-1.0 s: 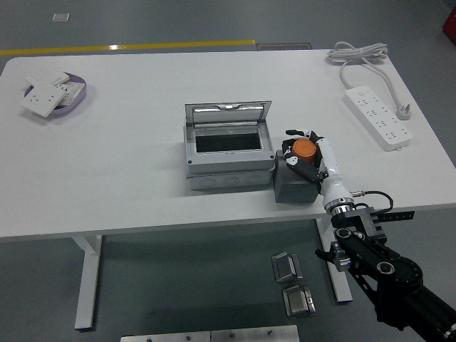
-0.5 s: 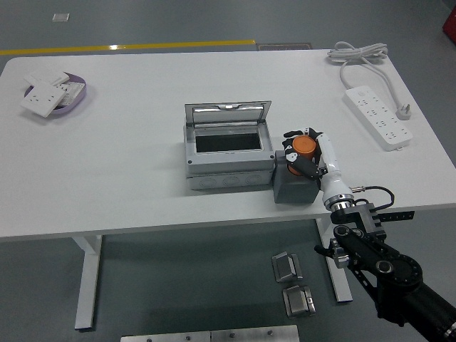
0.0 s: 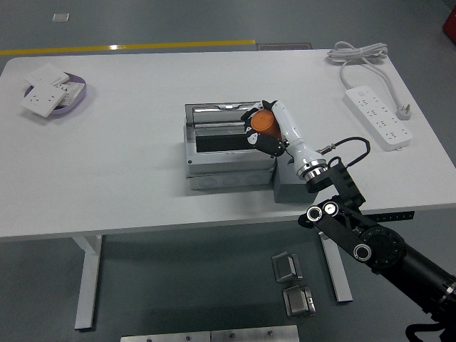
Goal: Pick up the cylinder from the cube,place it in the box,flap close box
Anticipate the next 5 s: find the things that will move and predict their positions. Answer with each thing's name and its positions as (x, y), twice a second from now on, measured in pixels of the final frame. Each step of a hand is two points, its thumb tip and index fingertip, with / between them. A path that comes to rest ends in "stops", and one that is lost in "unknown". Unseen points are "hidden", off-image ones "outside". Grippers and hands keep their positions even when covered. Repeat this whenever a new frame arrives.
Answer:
orange cylinder: (266, 126) (233, 135) (237, 137) (233, 137) (230, 140) hidden hidden hidden hidden hidden hidden
transparent hinged box lid: (227, 113) (227, 113) (226, 106) (226, 106) (226, 106) (226, 106) (226, 106) (226, 109) (227, 120) (227, 135) (227, 135)
white and black robot hand: (249, 130)/(242, 118) (222, 146)/(217, 121) (228, 148)/(220, 124) (223, 148)/(216, 124) (213, 148)/(210, 123) (203, 129)/(207, 97) (223, 100)/(230, 71) (225, 112)/(231, 84) (217, 134)/(219, 103) (212, 152)/(212, 121) (251, 120)/(256, 87)
human hand on the right: outside (145, 39)/(157, 37) (221, 93)/(232, 103) (224, 89)/(235, 93) (223, 105)/(229, 114) (222, 106)/(225, 116) (220, 99)/(223, 116) (217, 98)/(223, 116) (217, 99)/(223, 114) (217, 99)/(223, 112) (4, 58)/(14, 58)
human hand on the left: outside outside (99, 3)/(90, 7) (116, 4)/(106, 9) (132, 4)/(121, 9) (133, 6)/(123, 12) (129, 9)/(118, 17) (128, 9)/(116, 17) (118, 9)/(109, 17) (98, 10)/(96, 16) outside

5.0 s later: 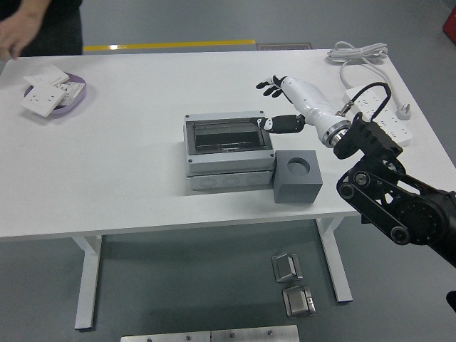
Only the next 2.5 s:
white and black robot hand: (251, 120)/(256, 87) (319, 103)/(336, 77) (356, 100)/(373, 81) (376, 90)/(395, 72) (395, 82)/(415, 66) (393, 83)/(413, 66)

